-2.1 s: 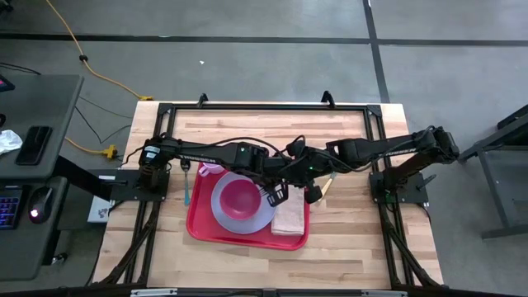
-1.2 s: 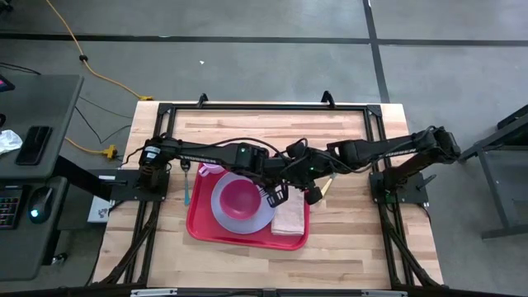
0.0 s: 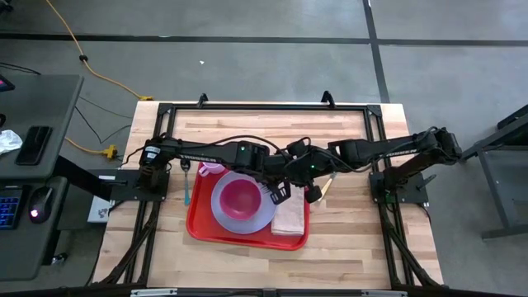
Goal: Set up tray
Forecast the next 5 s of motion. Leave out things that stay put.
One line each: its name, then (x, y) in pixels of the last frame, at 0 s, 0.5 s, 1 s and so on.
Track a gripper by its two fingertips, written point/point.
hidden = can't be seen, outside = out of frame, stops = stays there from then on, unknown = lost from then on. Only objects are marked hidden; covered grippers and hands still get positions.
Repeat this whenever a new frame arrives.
teal-handled fork: (267, 181) (267, 181) (267, 181) (252, 190) (246, 194) stops
robot's left gripper: (280, 186)/(280, 186) (280, 185)/(280, 186) (279, 185)/(280, 185) (263, 184)/(264, 185) (239, 172)/(239, 173) (231, 178)/(232, 179) (209, 187)/(210, 188) (192, 192)/(192, 193) (176, 192)/(177, 192) (180, 188)/(181, 188) (183, 178)/(184, 178)
robot's right gripper: (286, 172)/(285, 168) (286, 171)/(285, 170) (288, 171)/(288, 171) (289, 170)/(289, 170) (292, 174)/(292, 174) (296, 183)/(296, 183) (288, 198)/(288, 197) (281, 200)/(279, 195) (270, 190)/(269, 182) (263, 186)/(262, 177) (258, 187)/(259, 179)

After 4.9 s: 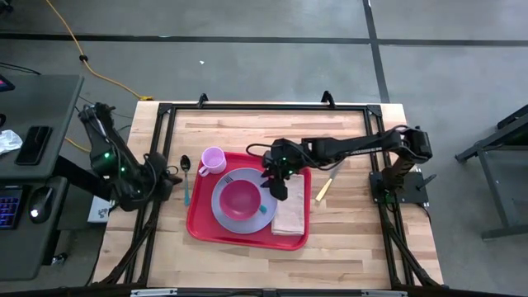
robot's left gripper: (182, 180)/(182, 180) (185, 174)/(185, 175) (187, 174)/(187, 174) (190, 181)/(190, 181) (202, 177)/(203, 178) (193, 167)/(193, 167) (188, 167)/(189, 168) stops
robot's right gripper: (260, 187)/(260, 179) (253, 182)/(254, 174) (251, 182)/(253, 175) (253, 183)/(254, 175) (256, 185)/(258, 177) (256, 187)/(258, 180) (253, 188)/(255, 181) (252, 187)/(255, 180) (248, 187)/(249, 185) (248, 186)/(248, 186) (244, 185)/(244, 185)

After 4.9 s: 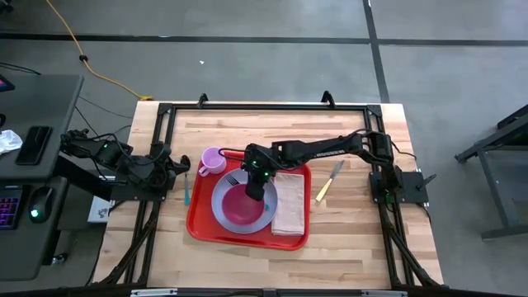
pink bowl: (243, 204) (246, 188) (252, 162) (257, 151) (262, 141) (266, 133) stops
robot's right gripper: (245, 187)/(245, 187) (249, 168)/(249, 168) (257, 144)/(257, 144) (272, 114)/(272, 114) (274, 121)/(274, 121) (272, 120)/(273, 119) (273, 120)/(277, 116) (273, 136)/(277, 131) (257, 177)/(258, 168) (251, 190)/(252, 182) (245, 192)/(247, 185)

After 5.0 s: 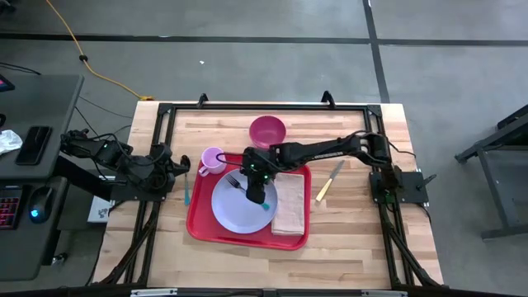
teal-handled fork: (248, 192) (248, 192) (248, 192) (248, 191) (247, 189) (247, 187) (247, 185) (255, 184) (266, 184) (278, 184) (281, 191)
robot's right gripper: (245, 192)/(247, 185) (237, 187)/(239, 179) (242, 197)/(244, 190) (244, 195)/(246, 190) (244, 191)/(246, 186) (244, 190)/(245, 189) (245, 189)/(245, 189) (247, 184)/(247, 184) (264, 176)/(264, 176) (275, 181)/(275, 180) (278, 189)/(279, 189)

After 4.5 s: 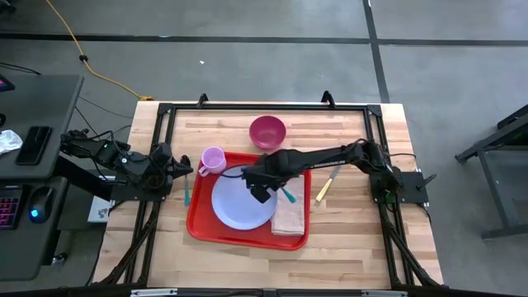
teal-handled fork: (278, 184) (281, 191) (284, 197) (287, 204) stops
robot's left gripper: (193, 169)/(193, 170) (192, 178)/(192, 179) (191, 180)/(191, 181) (191, 182)/(191, 183) (187, 184)/(187, 184) (184, 181)/(184, 182) (184, 181)/(184, 182) (184, 173)/(184, 174) (184, 172)/(183, 173) (188, 179)/(187, 180) (191, 187)/(190, 187)
robot's right gripper: (275, 181)/(275, 180) (278, 189)/(279, 189) (284, 202)/(285, 202) (286, 202)/(286, 202) (280, 172)/(280, 172) (283, 132)/(284, 132) (286, 114)/(286, 114) (282, 114)/(283, 114) (279, 114)/(280, 114) (281, 127)/(286, 123) (280, 131)/(286, 126)

